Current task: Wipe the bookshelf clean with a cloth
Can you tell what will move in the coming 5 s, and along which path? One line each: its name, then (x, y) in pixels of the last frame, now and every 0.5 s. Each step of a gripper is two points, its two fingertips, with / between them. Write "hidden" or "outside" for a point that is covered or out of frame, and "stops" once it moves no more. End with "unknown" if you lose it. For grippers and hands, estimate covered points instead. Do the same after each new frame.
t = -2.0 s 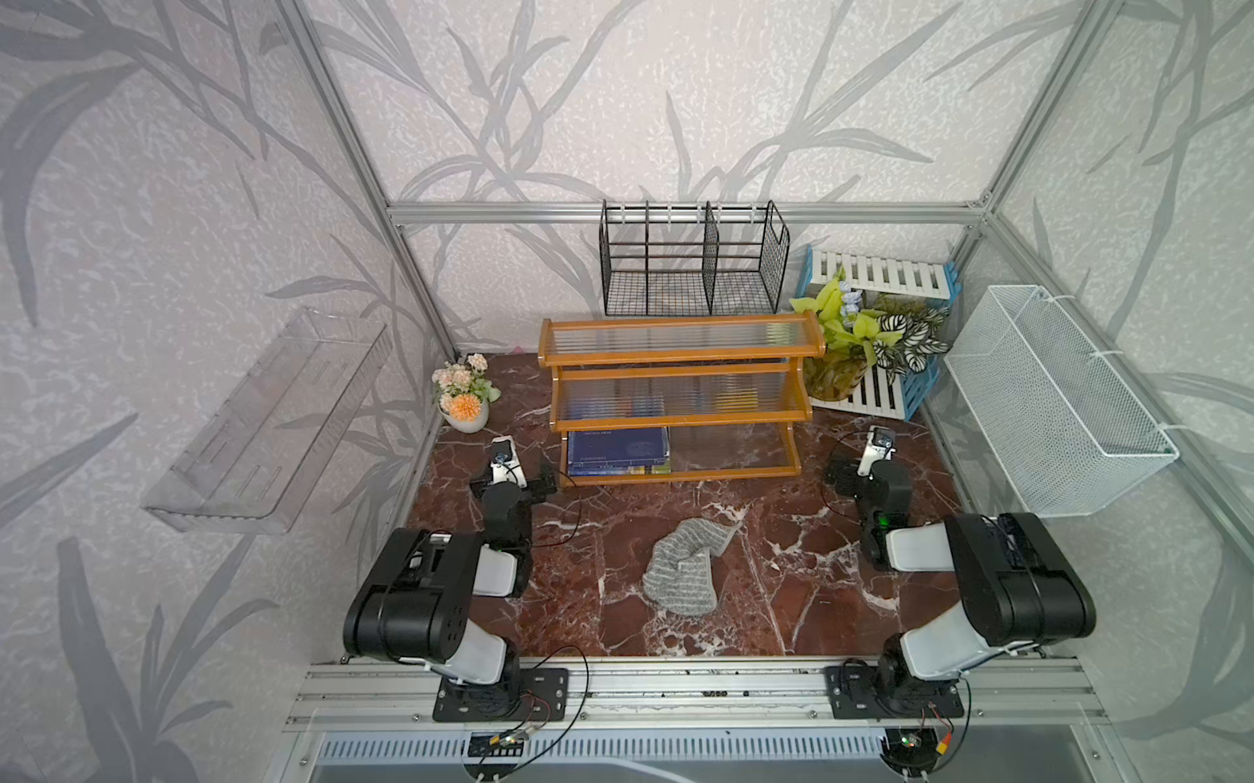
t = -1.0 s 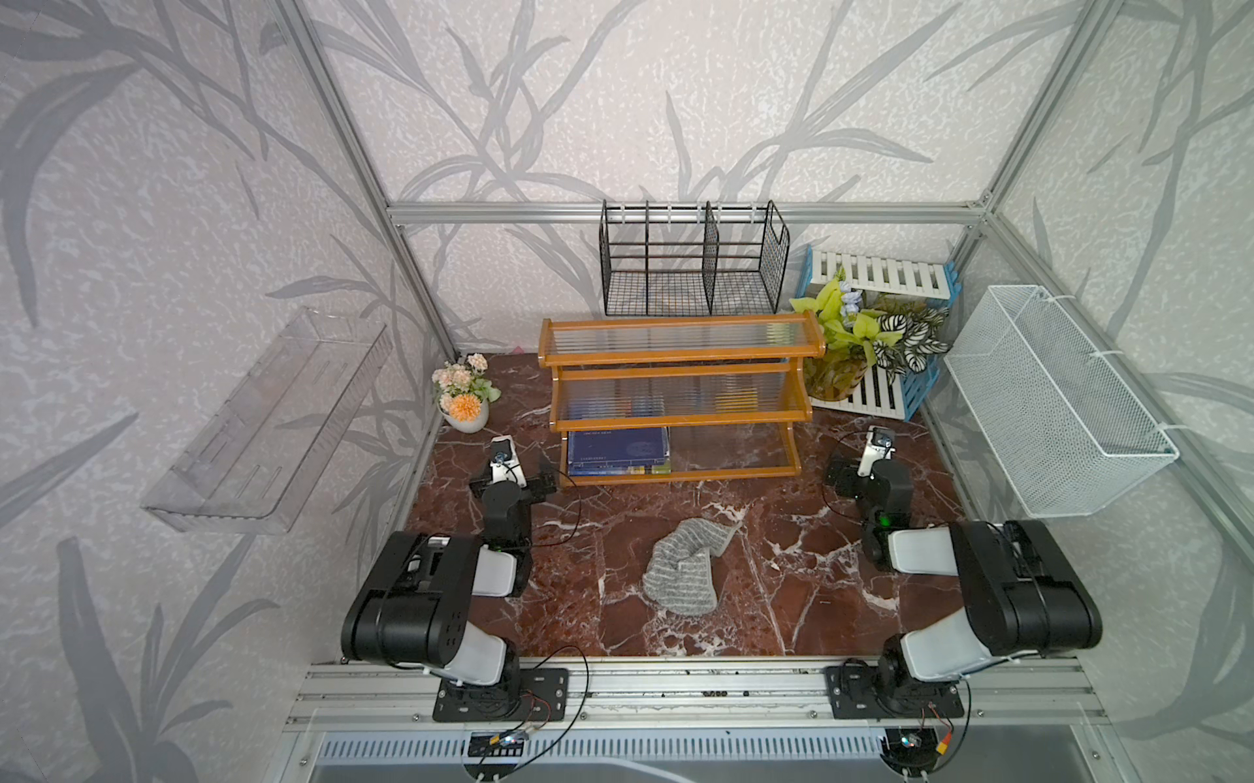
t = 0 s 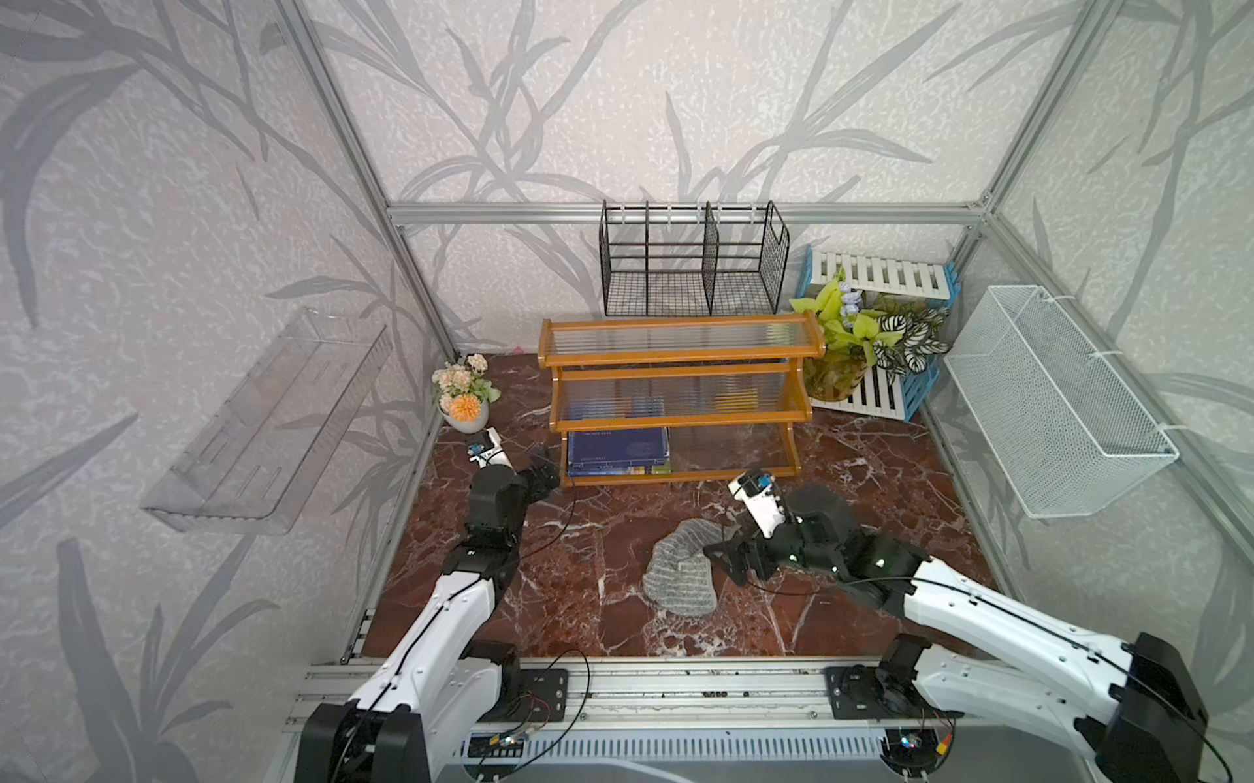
grey striped cloth: (686, 566) (676, 570) (669, 566) (676, 513) (730, 464) (723, 453) (715, 450) (710, 447) (706, 445) (739, 448) (770, 448)
robot's left gripper: (506, 464)/(546, 448) (525, 480)/(561, 463) (525, 480)/(562, 463) (527, 484)/(563, 465) (527, 486)/(562, 466) (535, 486)/(570, 466) stops
robot's right gripper: (706, 550)/(736, 520) (667, 599)/(694, 566) (674, 584)/(682, 575) (693, 526)/(694, 526) (740, 471)/(741, 471) (715, 468)/(716, 468) (705, 463)/(705, 464) (701, 454)/(702, 455) (692, 451)/(692, 451) (725, 460)/(725, 461) (761, 460)/(761, 461)

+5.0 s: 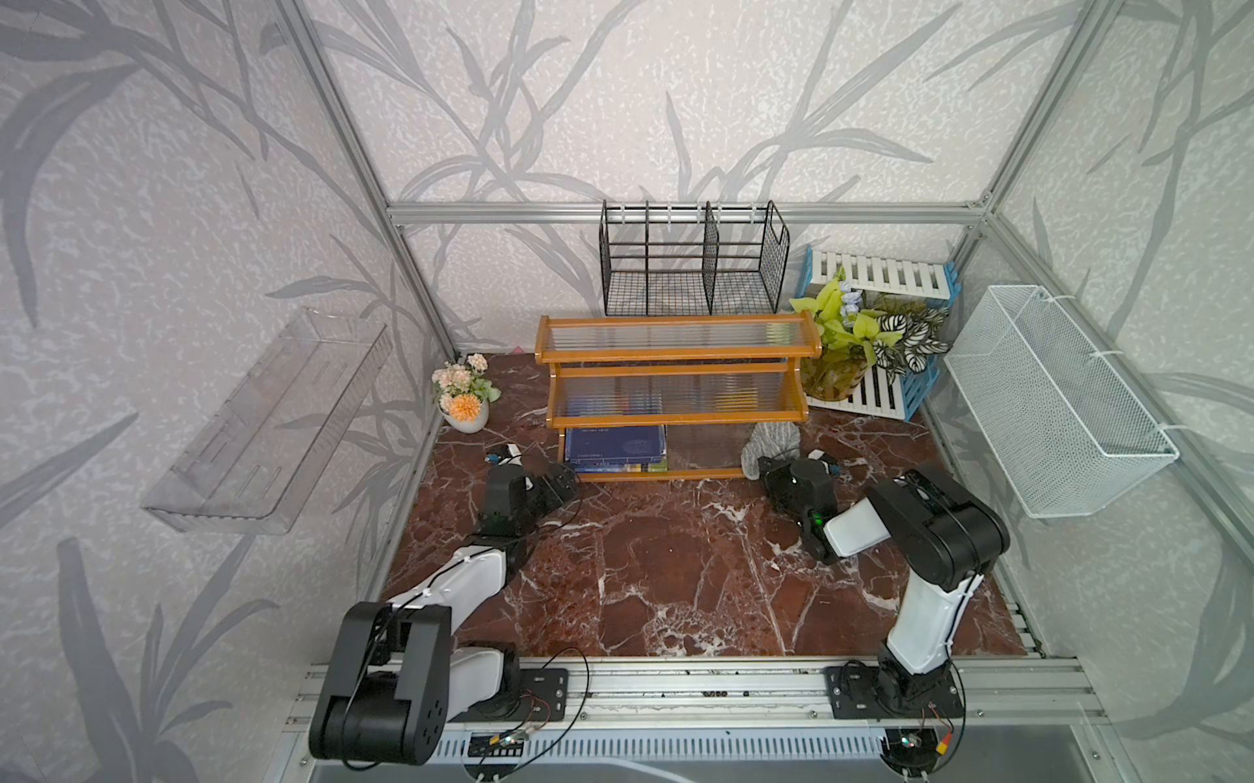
grey striped cloth: (770, 448) (698, 448) (690, 448) (691, 450) (689, 450) (692, 450) (716, 449) (752, 449) (692, 450) (733, 448) (768, 446)
robot's right gripper: (761, 460)/(761, 461) (690, 456)/(690, 456) (678, 455)/(692, 466) (697, 469)/(720, 477) (682, 458)/(712, 460) (682, 465)/(692, 466) (702, 464)/(703, 465) (753, 460)/(755, 460) (685, 466)/(687, 466) (729, 465)/(730, 465) (769, 465)/(770, 466)

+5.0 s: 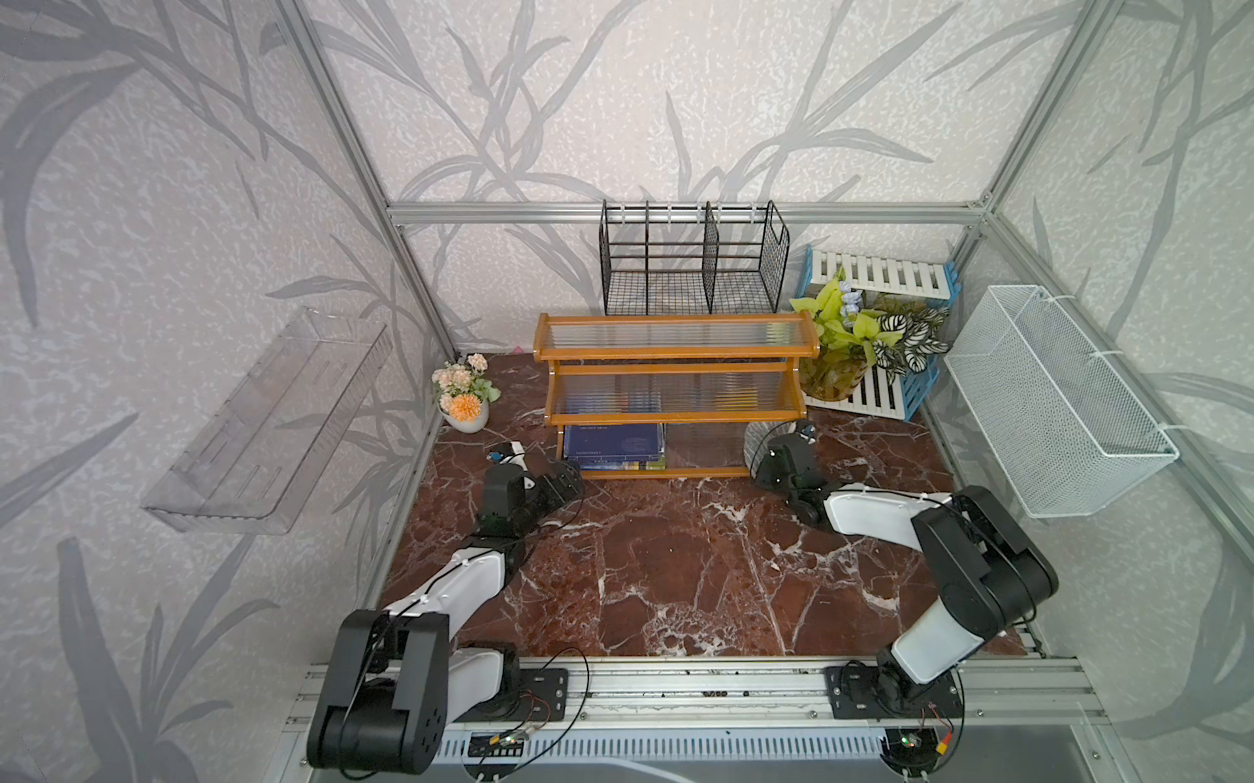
grey striped cloth: (768, 446) (711, 455) (717, 462) (705, 464) (633, 415) (609, 411) (626, 404) (680, 395) (765, 397) (714, 401) (626, 398)
robot's right gripper: (769, 465)/(770, 466) (701, 476)/(703, 476) (720, 474)/(721, 473) (705, 472)/(706, 471) (631, 424)/(632, 423) (590, 409)/(592, 408) (602, 405)/(603, 405) (665, 395)/(666, 395) (765, 398)/(767, 398) (710, 397)/(712, 397) (609, 399)/(610, 399)

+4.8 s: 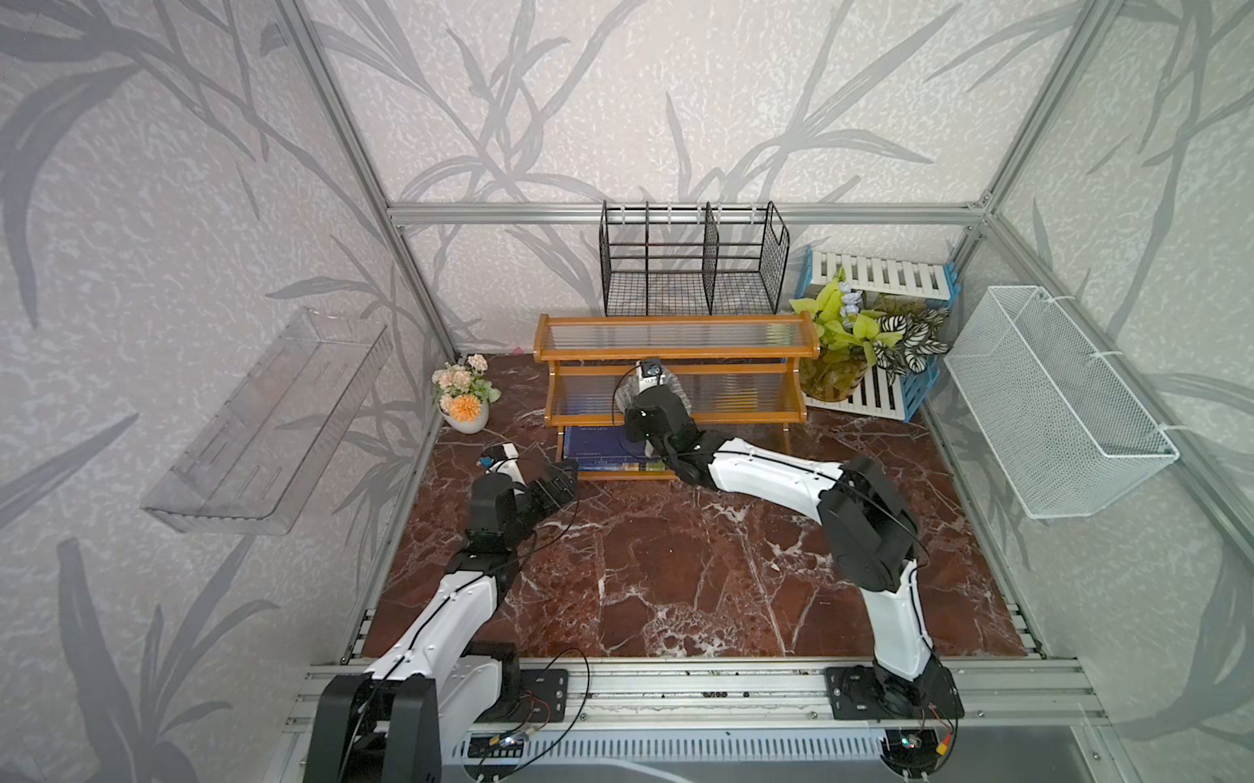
grey striped cloth: (649, 397) (582, 399) (582, 403) (631, 402) (703, 403) (765, 405) (765, 405) (760, 403) (751, 399) (721, 405) (672, 392)
robot's right gripper: (636, 399)/(637, 399) (572, 406)/(573, 405) (569, 415)/(570, 414) (605, 421)/(607, 420) (702, 400)/(703, 400) (767, 397)/(770, 397) (753, 400)/(776, 400) (754, 400)/(786, 401) (760, 406)/(764, 407) (740, 416)/(741, 416) (708, 404)/(709, 404)

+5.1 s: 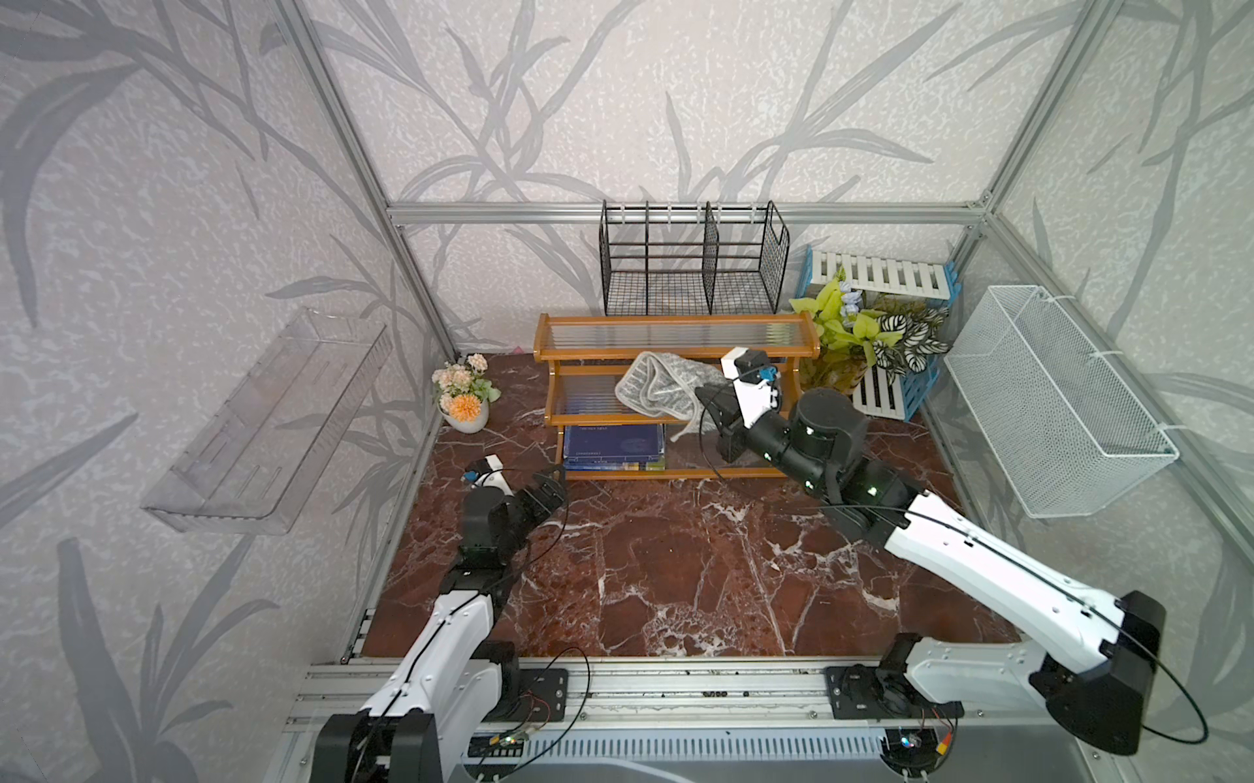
grey striped cloth: (664, 388) (603, 351) (573, 338) (615, 333) (710, 327) (756, 328) (670, 328) (592, 335) (576, 360) (667, 394) (798, 429)
robot's right gripper: (697, 390)/(697, 390) (620, 330)/(621, 330) (585, 320)/(586, 320) (601, 336)/(601, 336) (722, 333)/(723, 333) (795, 337)/(796, 337) (677, 333)/(678, 333) (579, 341)/(580, 341) (576, 364)/(577, 363) (689, 381)/(690, 380) (833, 434)/(834, 435)

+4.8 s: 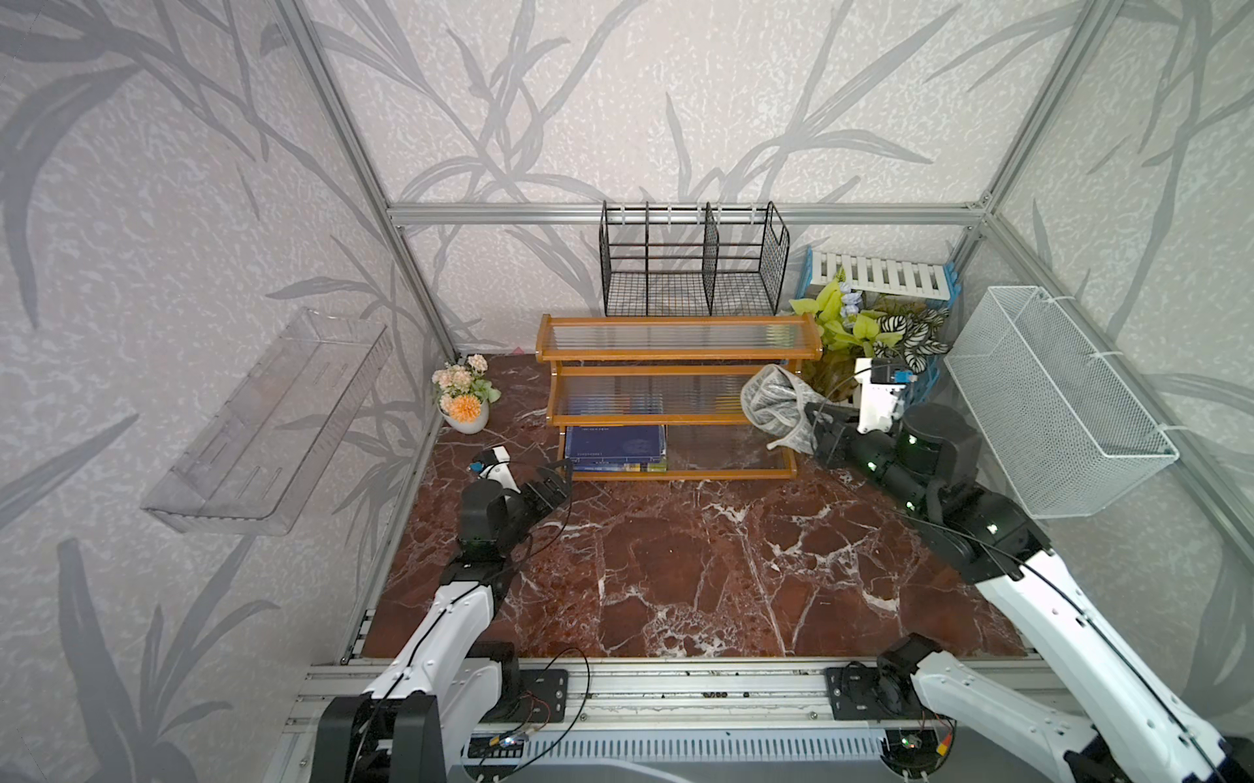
grey striped cloth: (780, 407) (825, 463) (825, 466) (810, 450) (807, 452) (809, 451) (808, 447) (811, 445) (815, 447) (813, 442) (809, 434)
robot's right gripper: (804, 407)/(805, 407) (855, 468)/(856, 468) (835, 468)/(835, 468) (809, 448)/(809, 448) (801, 438)/(812, 448) (811, 442)/(834, 454) (792, 449)/(817, 462) (808, 461)/(808, 461) (809, 472)/(809, 473) (796, 449)/(796, 450) (788, 423)/(788, 424)

